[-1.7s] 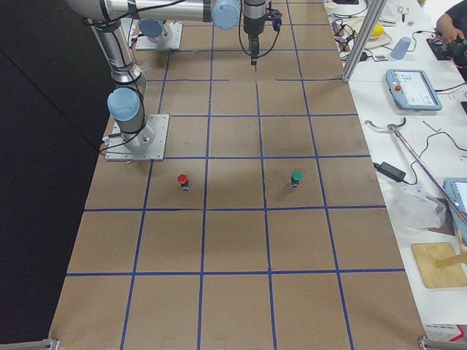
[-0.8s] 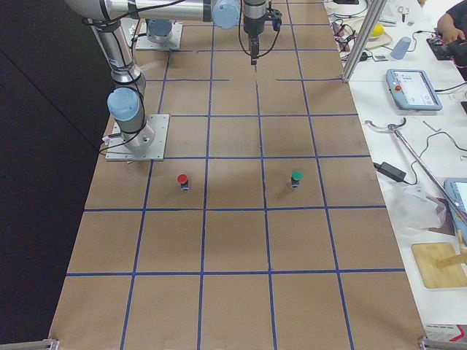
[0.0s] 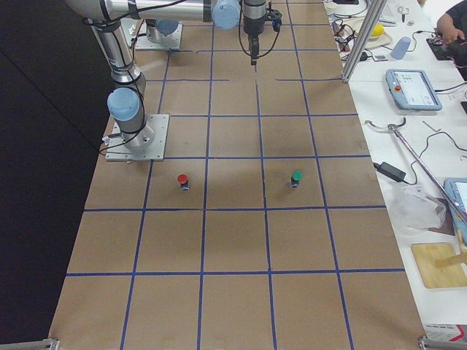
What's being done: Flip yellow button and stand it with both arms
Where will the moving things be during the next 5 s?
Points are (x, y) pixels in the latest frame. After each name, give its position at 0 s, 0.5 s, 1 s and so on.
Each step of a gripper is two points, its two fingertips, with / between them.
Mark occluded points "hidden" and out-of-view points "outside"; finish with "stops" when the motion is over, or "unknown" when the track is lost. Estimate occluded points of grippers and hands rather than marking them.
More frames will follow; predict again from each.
robot's left gripper: (246, 1)/(239, 7) (248, 6)/(240, 11) (246, 10)/(241, 13) (248, 7)/(245, 10) (246, 5)/(245, 6) (245, 9)/(245, 9) (247, 7)/(249, 2) outside outside stops
robot's right gripper: (251, 51)/(253, 65) (251, 51)/(253, 65) (251, 51)/(253, 64) (251, 51)/(253, 64) (252, 51)/(254, 64) (251, 57)/(252, 71) (253, 62)/(248, 80) (254, 38)/(242, 57) (256, 2)/(241, 20) outside/(237, 7) outside/(241, 4)

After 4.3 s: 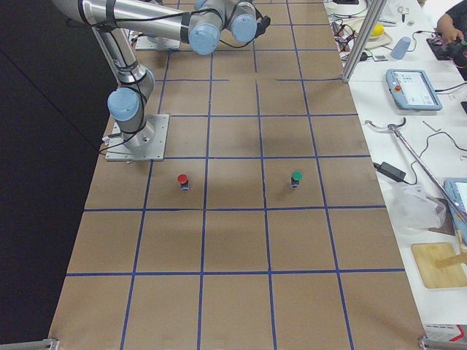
yellow push button: hidden hidden hidden hidden hidden hidden hidden hidden hidden (235, 92) (235, 121)
robot's left gripper: outside outside outside outside outside outside outside (248, 1)/outside (245, 4)/(249, 3) (247, 0)/(249, 5) outside
robot's right gripper: outside/(237, 8) outside/(238, 6) outside/(244, 4) outside/(243, 2) outside outside outside (251, 20)/(247, 29) (240, 56)/(241, 64) (237, 88)/(242, 95) (235, 122)/(243, 127)

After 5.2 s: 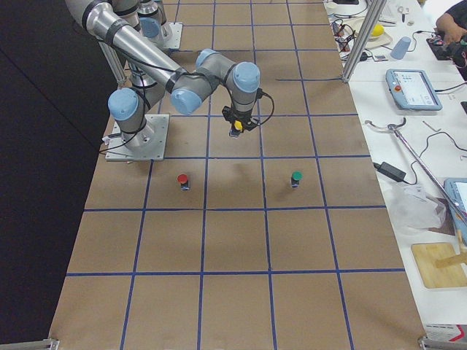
yellow push button: (236, 130) (235, 151) (235, 171) (234, 174) (233, 177) stops
robot's right gripper: (233, 131)/(242, 135) (228, 151)/(238, 150) (233, 173)/(241, 168) (234, 176)/(240, 170) (229, 179)/(236, 173) (229, 182)/(245, 168) (242, 163)/(261, 151) (251, 111)/(271, 103) (252, 75)/(275, 73) (251, 44)/(273, 52) (251, 27)/(263, 41)

